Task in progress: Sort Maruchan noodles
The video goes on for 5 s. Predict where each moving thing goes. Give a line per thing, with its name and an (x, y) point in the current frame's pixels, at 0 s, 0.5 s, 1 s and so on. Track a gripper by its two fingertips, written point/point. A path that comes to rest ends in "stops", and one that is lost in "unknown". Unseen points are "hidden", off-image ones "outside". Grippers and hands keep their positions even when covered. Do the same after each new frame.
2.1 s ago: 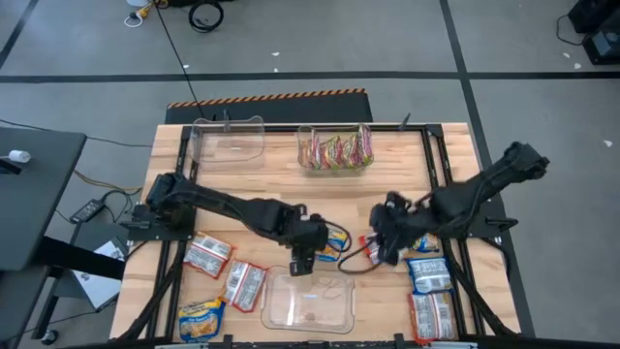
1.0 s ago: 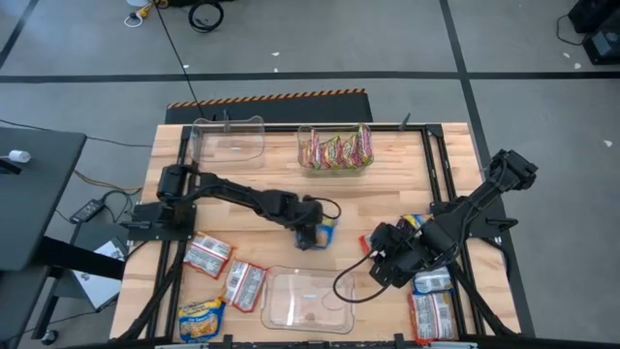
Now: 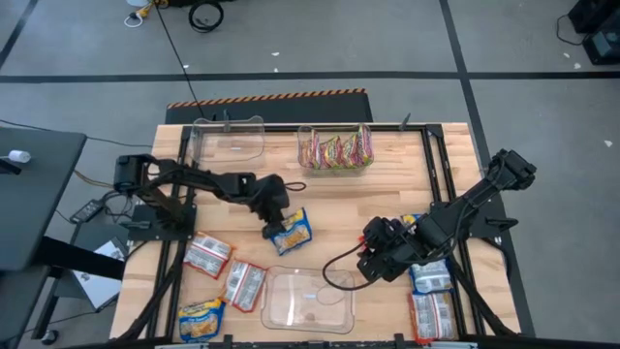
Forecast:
blue and yellow noodle packet: (289, 232) (289, 233) (290, 235) (288, 234) (263, 188) (220, 135) (207, 137) (206, 142) stops
robot's left gripper: (286, 220)/(287, 231) (285, 222)/(285, 227) (285, 225)/(286, 234) (283, 227)/(283, 228) (259, 190)/(260, 190) (210, 125)/(211, 125) (200, 124)/(201, 124) (203, 130)/(205, 130) (200, 140)/(201, 141) (195, 142)/(202, 147) (213, 145)/(222, 149)
robot's right gripper: (359, 255)/(367, 246) (357, 251)/(364, 242) (355, 247)/(363, 239) (351, 235)/(358, 226) (346, 202)/(351, 190) (350, 193)/(353, 180) (354, 177)/(358, 166) (355, 165)/(361, 155) (359, 171)/(365, 162) (366, 173)/(371, 163) (367, 193)/(371, 182)

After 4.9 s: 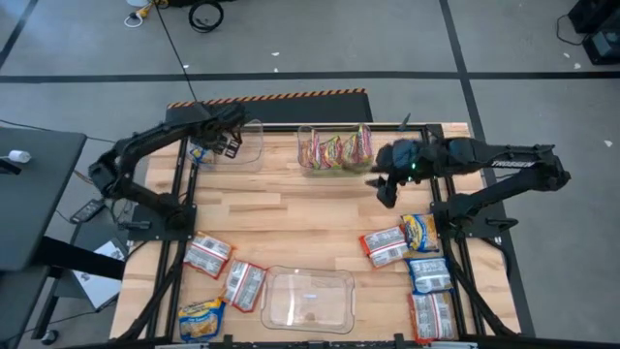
blue and yellow noodle packet: (420, 233) (420, 233) (420, 233) (419, 232) (374, 212) (323, 196) (299, 218) (299, 214) (297, 200) (278, 181) (246, 157)
robot's left gripper: (206, 142)/(215, 146) (245, 165)/(253, 171) (251, 205)/(257, 214) (250, 205)/(257, 214) (246, 174)/(254, 187) (283, 204)/(289, 211) (291, 211)/(296, 213) (296, 206)/(298, 210) (295, 202)/(297, 204) (254, 153)/(258, 155) (219, 127)/(225, 128)
robot's right gripper: (366, 184)/(370, 173) (400, 221)/(410, 216) (411, 234)/(422, 232) (412, 235)/(415, 234) (385, 200)/(385, 200) (327, 199)/(327, 199) (301, 216)/(301, 216) (298, 215)/(299, 214) (298, 216)/(301, 210) (331, 217)/(334, 206) (340, 211)/(346, 200)

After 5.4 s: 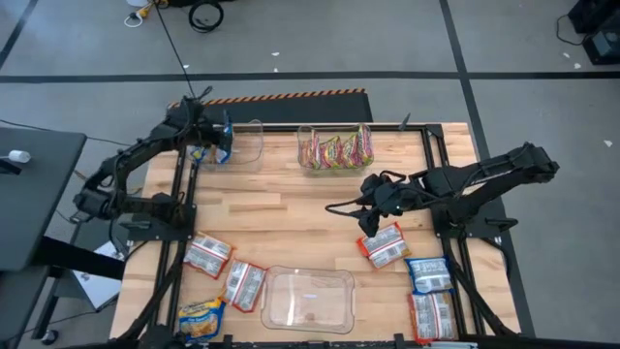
blue and yellow noodle packet: (221, 139) (223, 141) (215, 144) stops
robot's left gripper: (225, 139)/(230, 140) (224, 143)/(229, 145) (216, 144)/(222, 146) (199, 142)/(205, 147) (196, 141)/(205, 147) (236, 153)/(242, 154) (216, 140)/(219, 140) (216, 134)/(219, 135) (242, 159)/(245, 160) (227, 246)/(228, 249) (191, 301)/(190, 307)
robot's right gripper: (350, 214)/(356, 203) (354, 199)/(360, 190) (353, 190)/(359, 181) (352, 186)/(358, 176) (352, 185)/(358, 175) (351, 180)/(359, 170) (350, 181)/(357, 172) (345, 179)/(352, 170) (338, 174)/(345, 165) stops

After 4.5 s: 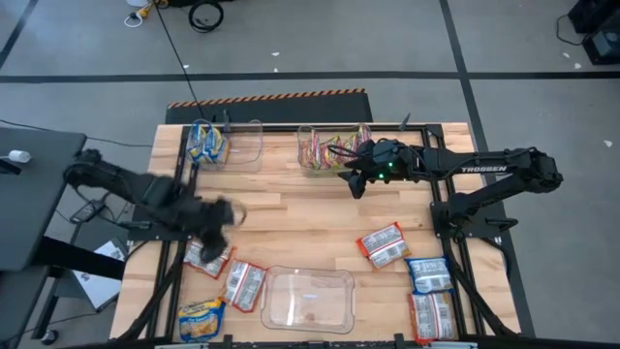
blue and yellow noodle packet: (201, 320) (201, 320) (201, 320) (201, 320) (204, 320) (196, 325) (192, 306) (219, 264) (245, 205) (243, 137) (227, 139)
robot's left gripper: (227, 246)/(228, 249) (191, 301)/(190, 307) (193, 304)/(191, 317) (203, 296)/(200, 306) (205, 304)/(204, 309) (184, 328)/(184, 329) (183, 308)/(182, 308) (199, 279)/(199, 279) (243, 198)/(243, 198) (240, 125)/(240, 125) (230, 133)/(230, 133)

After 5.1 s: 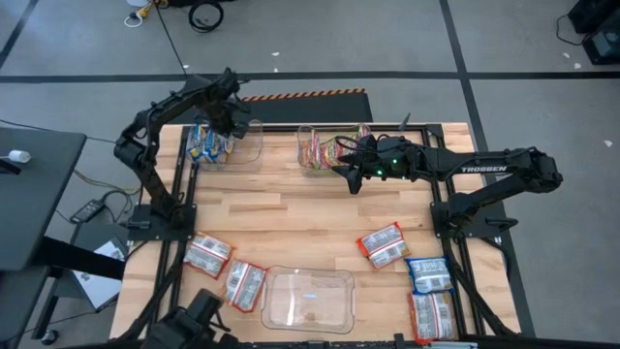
blue and yellow noodle packet: (428, 275) (428, 275) (428, 275) (428, 275) (428, 275) (428, 275) (428, 275) (428, 275) (428, 275) (427, 275) (416, 264)
robot's left gripper: (229, 138)/(229, 138) (224, 144)/(224, 144) (224, 147)/(224, 147) (224, 147)/(229, 149) (239, 135)/(244, 139) (259, 160)/(262, 167) (272, 197)/(272, 209) (275, 205)/(278, 223) (290, 232)/(296, 250) (296, 236)/(302, 254) (260, 188)/(264, 208)
robot's right gripper: (332, 167)/(338, 159) (332, 167)/(338, 159) (332, 167)/(338, 159) (332, 167)/(338, 159) (327, 158)/(333, 150) (342, 178)/(348, 165) (370, 257)/(374, 244) (377, 254)/(380, 236) (400, 264)/(403, 244) (431, 283)/(429, 265) (425, 265)/(425, 264)

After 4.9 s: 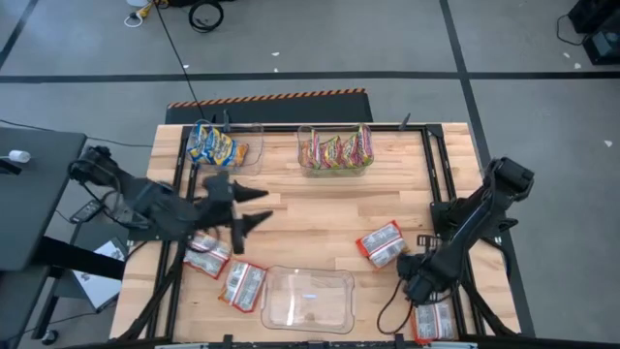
blue and yellow noodle packet: (424, 272) (384, 231) (334, 198) (341, 183) (342, 182) (331, 181) (323, 174) (321, 167) (289, 152) (235, 130) (238, 147)
robot's left gripper: (268, 194)/(274, 213) (256, 162)/(257, 183) (282, 160)/(278, 186) (316, 166)/(303, 191) (326, 166)/(316, 188) (323, 169)/(310, 192) (322, 163)/(314, 180) (321, 163)/(317, 172) (297, 134)/(298, 137) (235, 129)/(237, 129) (242, 147)/(244, 148)
robot's right gripper: (422, 271)/(422, 268) (389, 229)/(389, 229) (341, 194)/(341, 194) (350, 168)/(350, 168) (341, 174)/(340, 174) (327, 172)/(327, 171) (323, 153)/(322, 153) (329, 144)/(321, 137) (364, 127)/(354, 116) (371, 143)/(369, 131) (362, 148)/(361, 137)

